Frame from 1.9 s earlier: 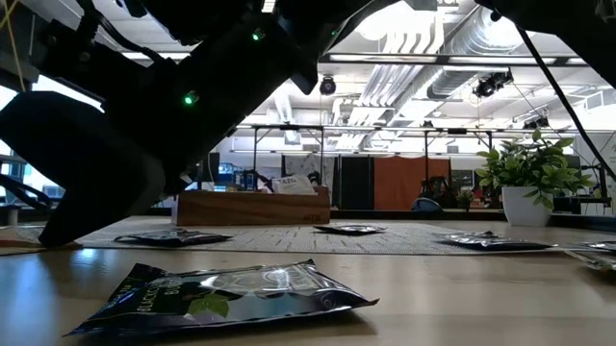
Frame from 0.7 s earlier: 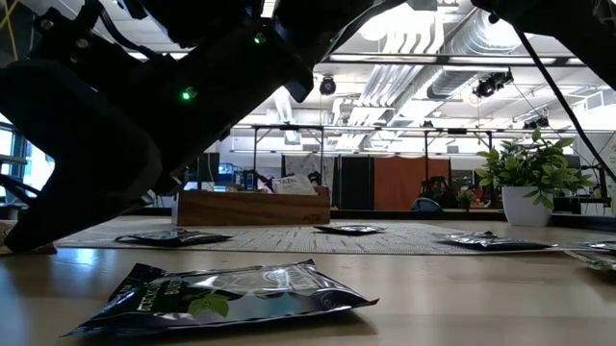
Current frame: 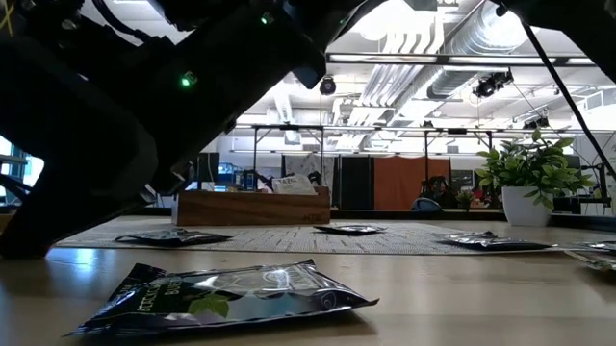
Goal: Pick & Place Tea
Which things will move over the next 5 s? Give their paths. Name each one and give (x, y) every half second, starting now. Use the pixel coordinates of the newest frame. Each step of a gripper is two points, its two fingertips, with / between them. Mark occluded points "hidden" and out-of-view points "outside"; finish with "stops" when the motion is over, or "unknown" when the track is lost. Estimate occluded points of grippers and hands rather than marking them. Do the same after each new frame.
orange tea packet: (2, 229) (84, 149) (196, 137) (253, 155) (253, 167) (249, 178) (246, 185) (244, 189) (244, 189) (246, 197) (246, 197)
robot's left gripper: outside (42, 113)/(42, 113) (174, 125)/(174, 125) (242, 146)/(242, 146) (234, 162)/(234, 162) (237, 163)/(237, 163) (239, 160)/(236, 165) (245, 161)/(248, 165) (247, 165)/(256, 169) (251, 193)/(260, 199) (257, 149)/(265, 153)
robot's right gripper: (20, 261)/(20, 261) (124, 72)/(124, 72) (296, 149)/(296, 149) (387, 168)/(386, 168) (392, 112)/(392, 112) stops

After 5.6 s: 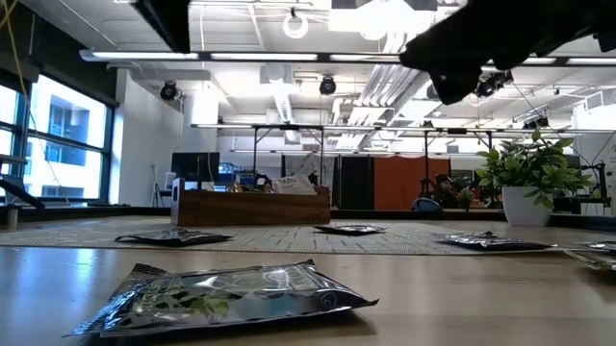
yellow-orange tea packet: (604, 261) (604, 261) (601, 265) (587, 272) (432, 202) (266, 124) (253, 145) (255, 170) (256, 185) (254, 192) (254, 192)
robot's left gripper: (181, 59)/(188, 62) (99, 137)/(108, 141) (107, 152)/(115, 155) (108, 151)/(116, 154) (108, 151)/(116, 154) (111, 151)/(118, 154) (114, 149)/(122, 152) (117, 148)/(124, 151) stops
robot's right gripper: (407, 51)/(402, 59) (488, 46)/(425, 75) (610, 263)/(544, 261) (581, 291)/(561, 288) (434, 205)/(432, 205) (279, 109)/(279, 109) (266, 111)/(266, 111) (263, 172)/(263, 172) (265, 173)/(265, 173) (254, 166)/(252, 161) (256, 156)/(255, 149)

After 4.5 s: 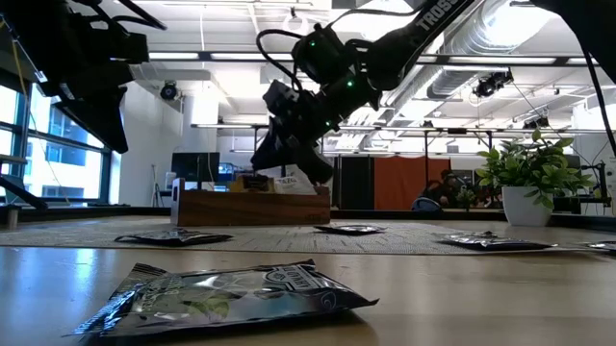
dark foil tea packet: (174, 237) (174, 237) (174, 237) (174, 237) (174, 237) (174, 237) (174, 237) (173, 237) (164, 227) (172, 222) (180, 229)
dark foil tea packet: (349, 230) (349, 230) (349, 230) (350, 228) (344, 225) (323, 226) (320, 225) (320, 225) (319, 225) (323, 224) (324, 224)
robot's left gripper: (118, 147)/(126, 150) (120, 147)/(127, 150) (127, 147)/(135, 149) (129, 147)/(137, 148) (128, 147)/(135, 149) (128, 147)/(135, 149) (131, 147)/(138, 148) (129, 175)/(136, 167) (130, 227)/(141, 218) (142, 239)/(154, 232) (136, 242)/(147, 234)
robot's right gripper: (254, 166)/(252, 161) (259, 157)/(257, 151) (324, 176)/(317, 170) (332, 217)/(312, 209) (343, 249)/(323, 244) (334, 247)/(333, 247) (316, 200)/(314, 199) (235, 169)/(226, 168) (201, 250)/(200, 247) (212, 262)/(212, 261) (225, 269)/(224, 269)

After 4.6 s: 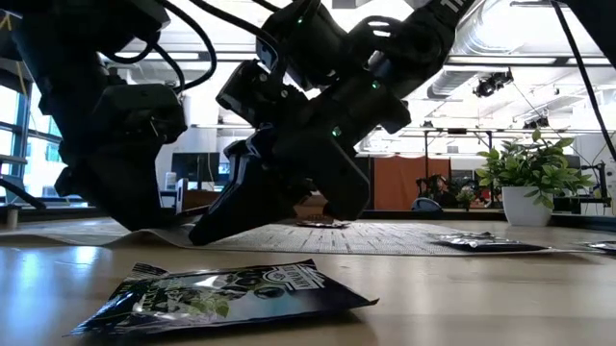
dark foil tea packet: (173, 221) (180, 231) (184, 236) (181, 236) (181, 225) (196, 172) (211, 119) (210, 142) (209, 165) (208, 183) (208, 188)
robot's left gripper: (141, 240)/(153, 233) (136, 241)/(148, 233) (137, 239)/(148, 230) (138, 238)/(148, 230) (143, 234)/(143, 233) (145, 217)/(145, 217) (191, 110)/(191, 110) (193, 152)/(193, 152) (198, 160)/(198, 160) (200, 160)/(200, 165) (202, 147)/(203, 155)
robot's right gripper: (213, 262)/(212, 262) (227, 258)/(227, 258) (215, 233)/(215, 233) (222, 251)/(222, 251) (223, 252)/(223, 252) (222, 223)/(221, 222) (261, 205)/(259, 204) (266, 207)/(264, 206) (266, 207)/(264, 206) (265, 206)/(263, 206) (270, 210)/(268, 209)

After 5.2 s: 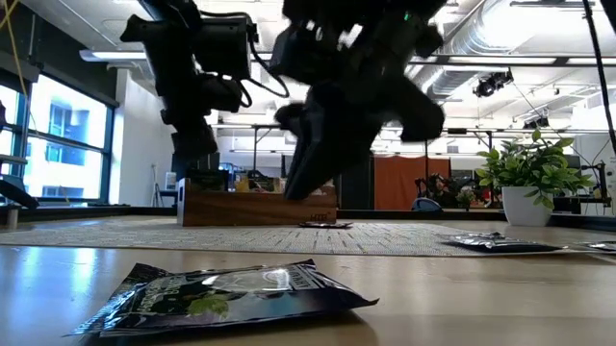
dark foil tea packet: (500, 243) (496, 242) (493, 241) (490, 240) (371, 203) (253, 166) (223, 168) (214, 179) (208, 189) stops
robot's left gripper: (199, 150)/(201, 157) (197, 141)/(200, 148) (191, 136)/(195, 142) (191, 136)/(196, 143) (192, 132)/(196, 138) (188, 109)/(194, 115) (185, 107)/(190, 113) (185, 108)/(190, 113) (184, 109)/(189, 115) (180, 109)/(185, 115) (147, 107)/(152, 114)
robot's right gripper: (290, 199)/(288, 198) (420, 163)/(413, 165) (465, 207)/(447, 209) (496, 262)/(482, 259) (376, 183)/(376, 183) (245, 131)/(245, 131) (220, 170)/(220, 170) (211, 181)/(211, 179) (216, 176)/(216, 166) (215, 134)/(217, 121) (299, 90)/(301, 83)

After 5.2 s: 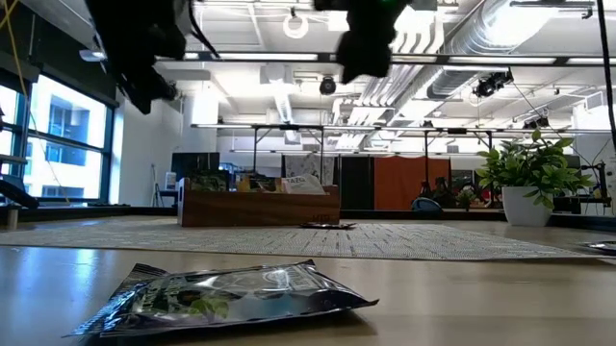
dark foil tea packet: (327, 226) (327, 226) (327, 226) (327, 226) (327, 226) (327, 226) (323, 226) (314, 226) (310, 226) stops
wooden tea box: (260, 206) (260, 206) (260, 206) (260, 206) (260, 206) (260, 206) (256, 206) (250, 206) stops
woven placemat: (283, 237) (283, 237) (283, 237) (283, 237) (283, 237) (283, 237) (279, 237) (272, 237) stops
robot's left gripper: (145, 104)/(149, 111) (131, 97)/(135, 98) (168, 84)/(168, 76) (176, 98)/(178, 93) stops
robot's right gripper: (341, 83)/(343, 76) (426, 100)/(426, 93) (387, 129)/(389, 130) (348, 172)/(355, 175) (341, 211)/(352, 214) (348, 219)/(358, 223) (346, 223)/(357, 228) (336, 221)/(345, 225) (331, 214)/(337, 217) (313, 198)/(321, 199) (311, 234)/(320, 231)

